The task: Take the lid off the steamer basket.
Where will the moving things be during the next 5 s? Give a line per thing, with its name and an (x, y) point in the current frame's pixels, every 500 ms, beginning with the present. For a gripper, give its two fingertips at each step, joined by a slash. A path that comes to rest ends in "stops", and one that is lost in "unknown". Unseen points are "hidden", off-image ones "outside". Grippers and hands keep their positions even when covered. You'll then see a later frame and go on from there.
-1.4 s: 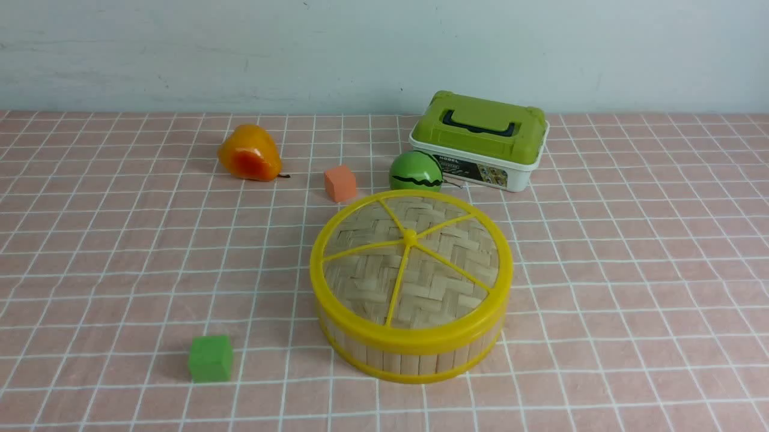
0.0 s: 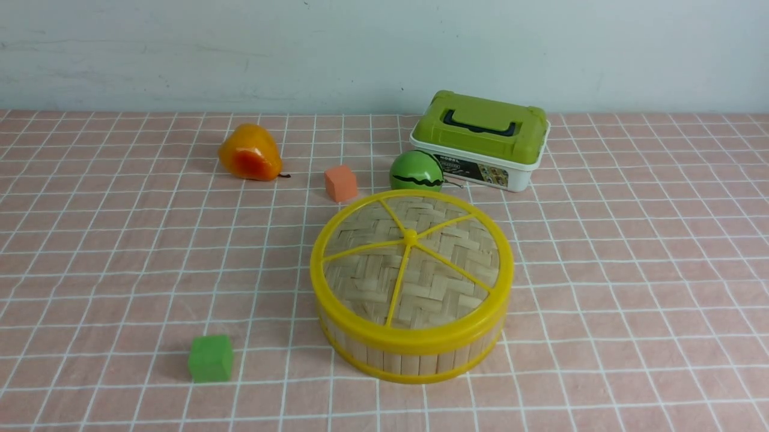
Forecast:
woven steamer lid with yellow rim: (411, 269) (411, 269) (411, 269) (411, 269) (411, 269) (441, 270) (566, 284) (639, 294) (632, 300) stops
robot's right gripper: outside outside (690, 283)/(692, 281) (445, 206)/(465, 190) (404, 248)/(430, 229) (422, 221)/(428, 216) (648, 215)/(657, 212) (632, 272)/(642, 270) (687, 176)/(731, 166) outside outside

